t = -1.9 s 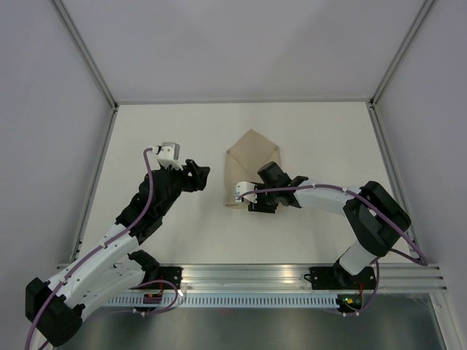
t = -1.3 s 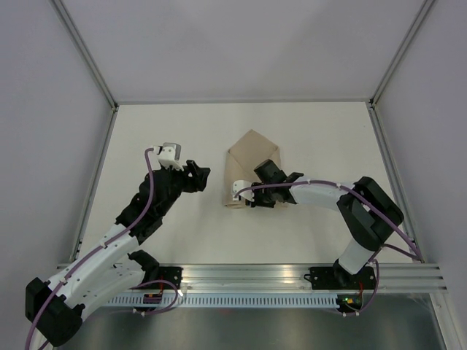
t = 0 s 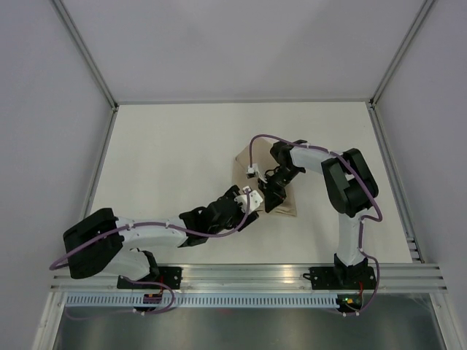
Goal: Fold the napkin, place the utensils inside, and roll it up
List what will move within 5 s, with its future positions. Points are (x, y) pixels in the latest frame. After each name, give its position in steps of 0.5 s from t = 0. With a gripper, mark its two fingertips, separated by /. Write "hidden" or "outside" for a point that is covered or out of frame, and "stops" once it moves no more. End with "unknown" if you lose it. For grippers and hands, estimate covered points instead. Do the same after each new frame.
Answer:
robot's left gripper: (240, 196)/(252, 212) (256, 200)/(264, 220) (260, 203)/(265, 222) (264, 211)/(265, 214) (266, 213)/(266, 215) (267, 214)/(267, 215) (264, 213)/(264, 215) (264, 209)/(265, 210) stops
robot's right gripper: (267, 211)/(266, 209) (268, 214)/(268, 213) (268, 214)/(268, 213) (268, 214)/(268, 213) (270, 215)/(270, 212) (279, 210)/(279, 203) (286, 201)/(287, 193) (285, 204)/(288, 191) (270, 212)/(271, 198) (268, 212)/(269, 201) (268, 211)/(268, 208)

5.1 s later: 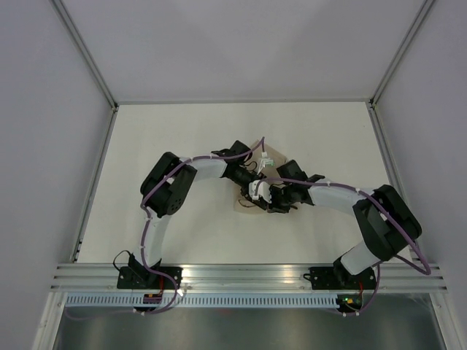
beige cloth napkin: (264, 182) (266, 183) (270, 187) (272, 189) (272, 189) (273, 188) (270, 189) (268, 189) (267, 191) stops
robot's left gripper: (264, 206)/(266, 208) (242, 187)/(246, 190) (251, 192)/(258, 202) (263, 210)/(267, 223) (270, 208)/(273, 218) (274, 213)/(274, 215) (273, 213)/(273, 214) (270, 212)/(271, 213) (270, 215)/(270, 216) (269, 217)/(270, 218) (258, 192)/(263, 198)
robot's right gripper: (268, 211)/(268, 207) (269, 210)/(269, 207) (273, 214)/(272, 213) (276, 217)/(275, 216) (276, 217)/(276, 217) (277, 216)/(277, 216) (280, 203)/(281, 198) (292, 203)/(295, 192) (284, 222)/(285, 205) (284, 218)/(284, 214) (283, 219)/(283, 215)

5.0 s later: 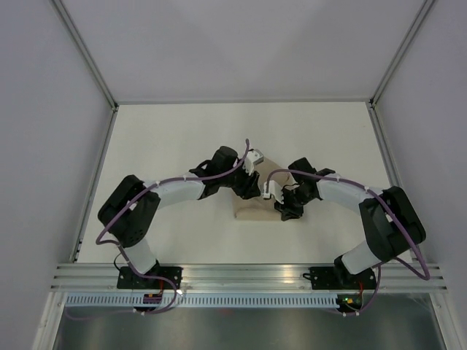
beige cloth napkin: (266, 193) (264, 194) (265, 193) (266, 192) (266, 191) (270, 190) (273, 191) (270, 198) (265, 205) (263, 208) (261, 207)
robot's left gripper: (255, 187)/(260, 194) (240, 181)/(249, 189) (264, 205)/(269, 219) (268, 204)/(271, 218) (272, 211)/(272, 211) (276, 211)/(276, 211) (281, 210)/(281, 210) (278, 213)/(278, 213) (272, 223)/(272, 223) stops
robot's right gripper: (282, 219)/(282, 215) (278, 217)/(278, 215) (278, 217)/(279, 216) (278, 217)/(279, 216) (279, 215)/(280, 215) (283, 201)/(285, 195) (307, 188)/(312, 179) (298, 217)/(303, 197) (287, 225)/(289, 205) (283, 235)/(283, 216) (278, 230)/(278, 221)

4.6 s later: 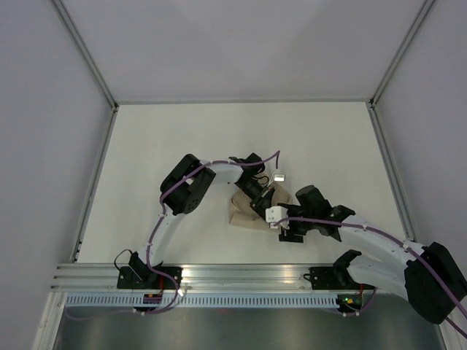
beige cloth napkin: (263, 208) (261, 207) (259, 206) (258, 204) (258, 201) (258, 201) (258, 201) (262, 198) stops
robot's left gripper: (271, 224)/(271, 224) (270, 223)/(270, 224) (259, 198)/(262, 202) (233, 155)/(241, 161) (248, 181)/(255, 191) (263, 205)/(269, 221) (266, 206)/(271, 222) (269, 211)/(270, 214) (272, 209)/(273, 211) stops
robot's right gripper: (282, 236)/(281, 217) (278, 228)/(277, 223) (277, 226)/(277, 221) (276, 222)/(276, 219) (275, 220)/(275, 219) (276, 219)/(276, 219) (276, 218)/(277, 218) (278, 214)/(280, 213) (289, 193)/(291, 187) (297, 200)/(302, 186) (281, 216)/(283, 197)

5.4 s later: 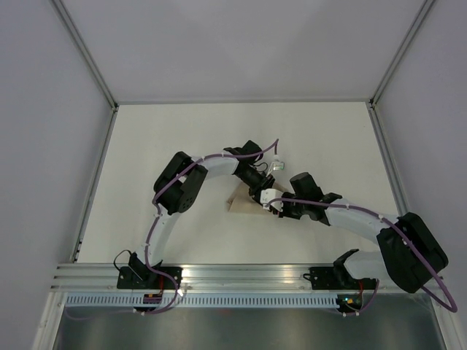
beige cloth napkin: (261, 198) (262, 196) (264, 194) (265, 194) (265, 194) (267, 194) (273, 197) (278, 199) (277, 200) (274, 204) (273, 204)
robot's left gripper: (271, 209)/(272, 211) (259, 185)/(264, 191) (244, 167)/(251, 175) (262, 193)/(268, 207) (267, 195)/(271, 210) (272, 200)/(272, 203) (275, 202)/(276, 204) (279, 201)/(280, 203) (281, 204)/(281, 206) (281, 209)/(282, 212) (270, 204)/(273, 210)
robot's right gripper: (281, 211)/(281, 207) (282, 210)/(282, 206) (282, 207)/(283, 204) (282, 206)/(283, 204) (282, 208)/(283, 206) (283, 209)/(284, 206) (289, 193)/(292, 186) (312, 178)/(318, 168) (294, 210)/(299, 192) (290, 214)/(293, 201) (290, 210)/(290, 205)

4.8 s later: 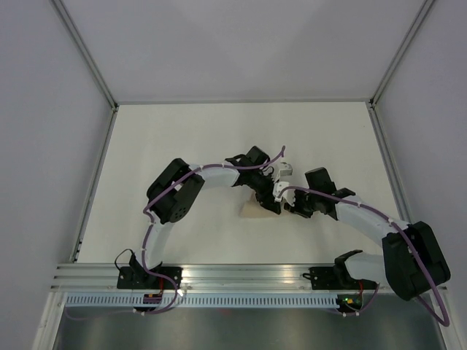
robot's left gripper: (277, 207)/(279, 213) (259, 197)/(265, 206) (256, 183)/(264, 195) (268, 197)/(273, 215) (270, 199)/(272, 208) (273, 205)/(273, 206) (274, 205)/(275, 207) (275, 203)/(275, 205) (276, 204)/(276, 205) (275, 204)/(278, 209) (266, 186)/(272, 194)
robot's right gripper: (291, 211)/(291, 206) (286, 208)/(286, 204) (285, 206)/(285, 204) (284, 206)/(284, 204) (284, 206)/(284, 205) (283, 207)/(285, 202) (296, 183)/(300, 175) (305, 195)/(312, 180) (288, 215)/(291, 195) (285, 212)/(287, 198) (283, 206)/(284, 200)

